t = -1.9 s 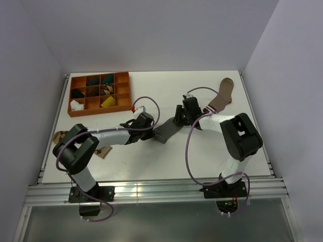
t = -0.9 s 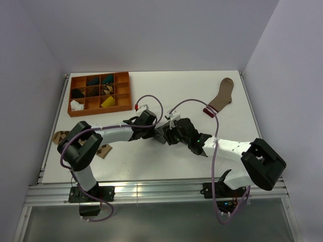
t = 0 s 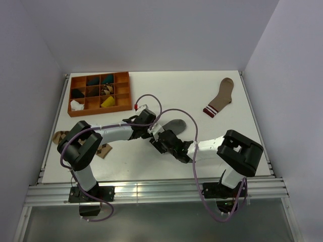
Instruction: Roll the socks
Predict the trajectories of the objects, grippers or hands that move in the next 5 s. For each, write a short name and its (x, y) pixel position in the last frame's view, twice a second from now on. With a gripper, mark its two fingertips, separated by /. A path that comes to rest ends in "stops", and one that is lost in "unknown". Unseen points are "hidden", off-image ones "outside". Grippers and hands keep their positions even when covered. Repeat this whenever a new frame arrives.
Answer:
grey sock: (169, 130) (172, 131) (175, 132) (177, 133) (177, 133) (178, 133) (177, 133) (176, 133) (172, 133) stops
robot's left gripper: (154, 134)/(154, 134) (154, 134)/(155, 134) (144, 136)/(152, 131) (152, 135)/(160, 130) (157, 133)/(164, 129) (161, 132)/(167, 129) (166, 131)/(166, 131) (159, 132)/(159, 132) (155, 133)/(155, 133) stops
robot's right gripper: (156, 143)/(161, 138) (159, 141)/(159, 141) (165, 139)/(165, 139) (167, 138)/(167, 138) (169, 138)/(169, 138) (169, 138)/(169, 138) (169, 137)/(170, 137) (175, 124)/(178, 125) (175, 125)/(178, 125) (172, 122)/(176, 122) (171, 126)/(176, 124)

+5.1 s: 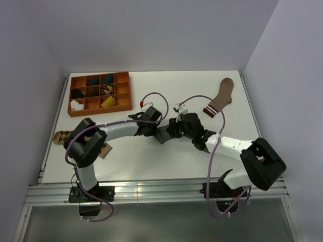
robot's left gripper: (155, 133)/(155, 133) (155, 133)/(155, 133) (156, 133)/(156, 133) (151, 135)/(158, 132) (149, 134)/(158, 129) (153, 133)/(161, 128) (149, 136)/(158, 130) (154, 133)/(159, 130) (154, 132)/(161, 128) stops
robot's right gripper: (167, 130)/(172, 127) (159, 139)/(164, 135) (158, 141)/(161, 138) (165, 137)/(165, 137) (168, 135)/(168, 135) stops

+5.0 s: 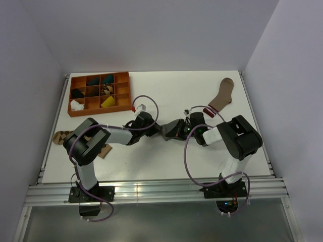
robot's left gripper: (160, 129)/(161, 128) (160, 128)/(160, 128) (159, 129)/(159, 129) (157, 129)/(157, 129) (149, 133)/(157, 127) (151, 131)/(159, 125) (153, 133)/(161, 128) (154, 132)/(162, 127) (158, 131)/(163, 128) (162, 130)/(164, 129) (161, 130)/(162, 129)
robot's right gripper: (167, 135)/(167, 135) (168, 129)/(172, 128) (162, 138)/(167, 134) (161, 136)/(164, 135) (164, 134)/(164, 134) (166, 135)/(166, 135) (167, 135)/(167, 135) (168, 135)/(168, 135) (168, 134)/(168, 134) (171, 133)/(173, 133) (168, 133)/(174, 131)

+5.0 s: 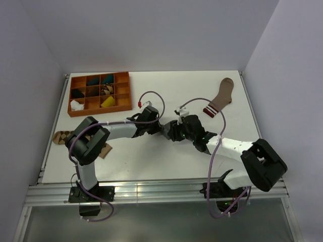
robot's left gripper: (161, 130)/(162, 129) (161, 130)/(163, 129) (160, 129)/(162, 128) (153, 129)/(163, 124) (154, 128)/(164, 123) (158, 131)/(166, 127) (162, 130)/(169, 127) (165, 130)/(167, 129) (160, 131)/(162, 130) (159, 131)/(161, 130) (153, 132)/(162, 129)
robot's right gripper: (168, 133)/(173, 131) (163, 138)/(168, 134) (165, 134)/(165, 134) (167, 133)/(167, 133) (170, 133)/(170, 133) (171, 134)/(171, 134) (171, 134)/(171, 134) (173, 132)/(175, 132) (166, 134)/(171, 131) (162, 138)/(167, 135) (164, 136)/(164, 136)

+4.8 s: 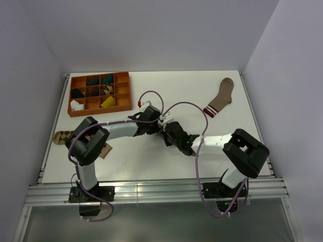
robot's left gripper: (157, 130)/(160, 129) (149, 132)/(161, 127) (152, 128)/(163, 123) (154, 131)/(165, 127) (158, 130)/(167, 126) (162, 128)/(168, 125) (165, 127)/(167, 126) (165, 127)/(167, 127) (165, 127)/(167, 127) (165, 127)/(167, 127) (161, 129)/(170, 125)
robot's right gripper: (165, 136)/(165, 136) (168, 133)/(168, 133) (170, 132)/(170, 132) (173, 131)/(173, 131) (173, 131)/(173, 131) (172, 131)/(172, 131) (170, 130)/(174, 130) (170, 128)/(174, 127) (166, 135)/(172, 132) (169, 133)/(170, 132) (171, 132)/(171, 132)

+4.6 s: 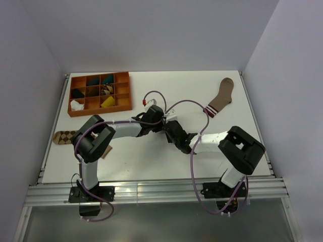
robot's left gripper: (165, 127)/(167, 127) (160, 129)/(170, 125) (156, 130)/(167, 125) (157, 131)/(166, 126) (160, 129)/(166, 126) (163, 128)/(165, 127) (163, 128)/(165, 127) (163, 128)/(166, 127) (162, 128)/(166, 126) (152, 132)/(163, 127) (151, 129)/(162, 123)

